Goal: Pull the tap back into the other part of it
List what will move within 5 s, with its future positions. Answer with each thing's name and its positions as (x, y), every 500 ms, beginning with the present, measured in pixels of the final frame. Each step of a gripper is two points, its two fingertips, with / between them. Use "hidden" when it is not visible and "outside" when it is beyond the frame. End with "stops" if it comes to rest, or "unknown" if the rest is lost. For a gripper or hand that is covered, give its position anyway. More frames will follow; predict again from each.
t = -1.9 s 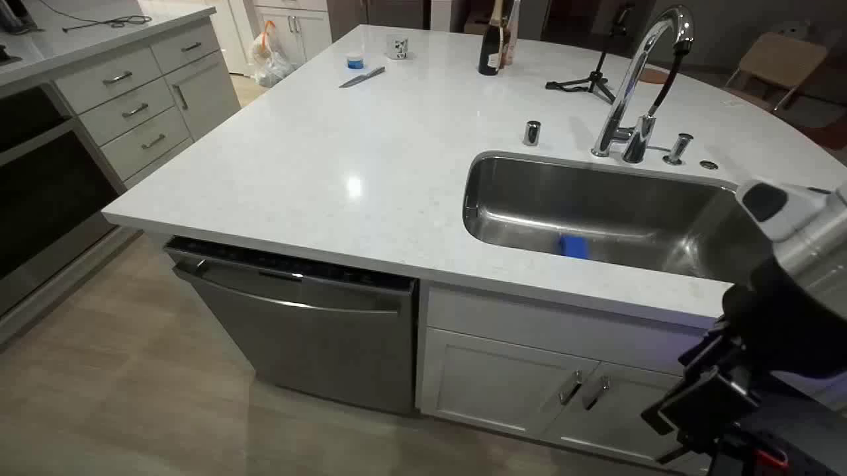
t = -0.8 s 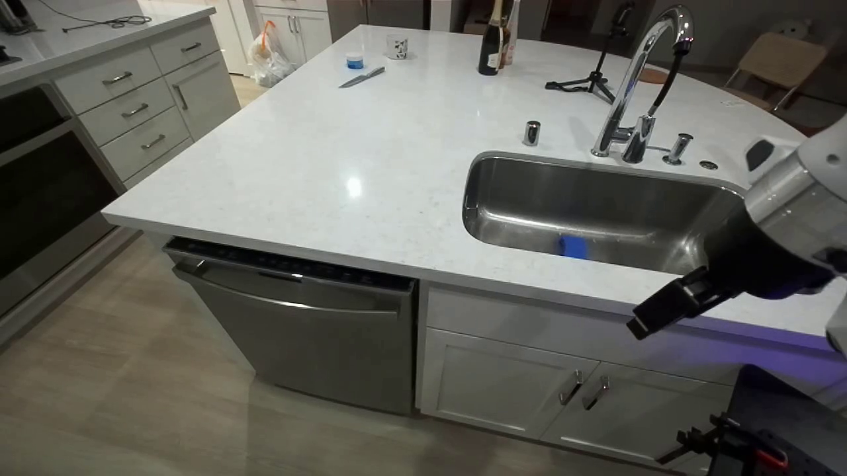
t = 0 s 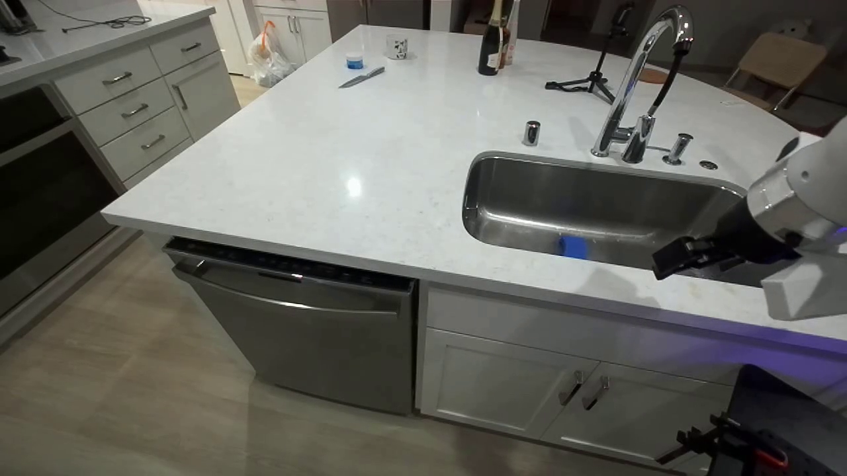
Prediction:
gripper: (718, 266)/(660, 274) (735, 215)/(675, 220) (772, 187)/(709, 191) (757, 170)/(698, 175) (741, 172)/(688, 178) (704, 159)/(659, 163) (647, 138)/(605, 142) (648, 140)/(607, 142) (663, 141)/(621, 140) (672, 137)/(629, 136) (665, 135)/(641, 134)

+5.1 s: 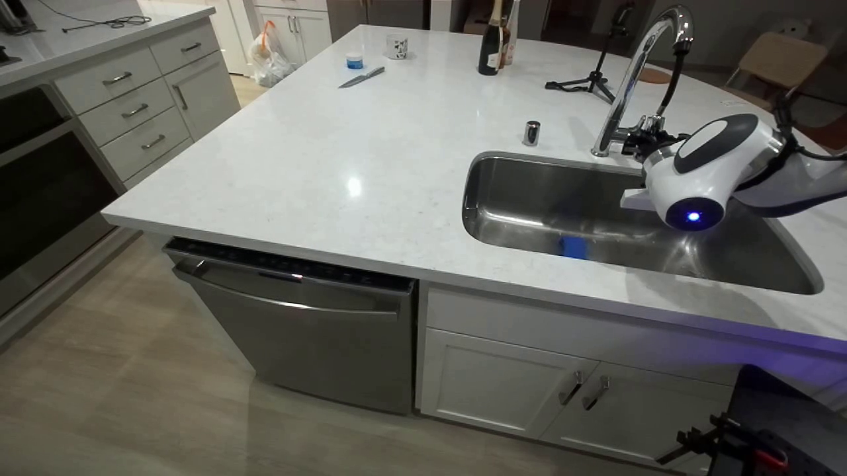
chrome tap spray head: (642, 139) (642, 139) (642, 138) (638, 134) (637, 124) (643, 112) (642, 111) (643, 109) (646, 107) (648, 102) (648, 99)
gripper: (663, 135)/(642, 134) (661, 134)/(642, 134) (657, 135)/(639, 133) (650, 133)/(632, 130) (650, 122)/(632, 117) (655, 111)/(637, 106) (657, 104)/(639, 99) (660, 102)/(642, 98) (663, 98)/(644, 95) (664, 94)/(645, 91) (665, 90)/(646, 86)

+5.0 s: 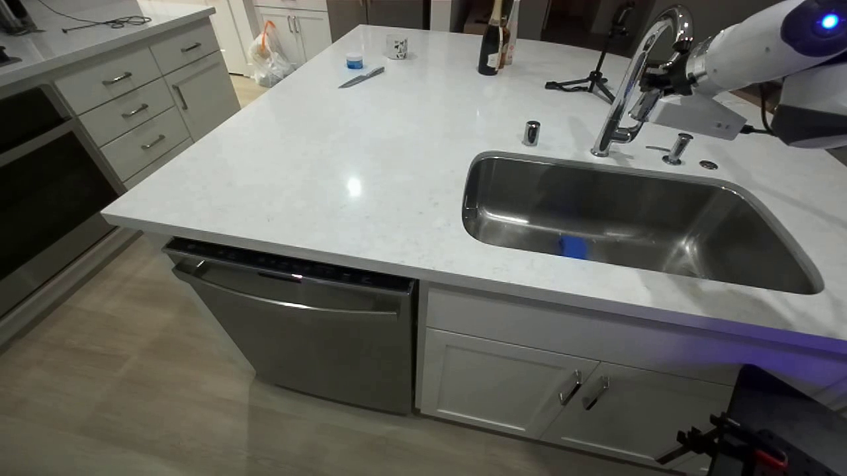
chrome tap spray head: (648, 99) (655, 89) (657, 85) (658, 82) (665, 80) (675, 79) (684, 77) stops
gripper: (665, 90)/(646, 86) (672, 83)/(654, 77) (672, 83)/(656, 74) (670, 81)/(654, 72) (675, 78)/(659, 69) (681, 75)/(664, 69) (700, 69)/(679, 68) (736, 44)/(689, 43) (726, 71)/(676, 73) (734, 84)/(679, 90) (759, 78)/(699, 85)

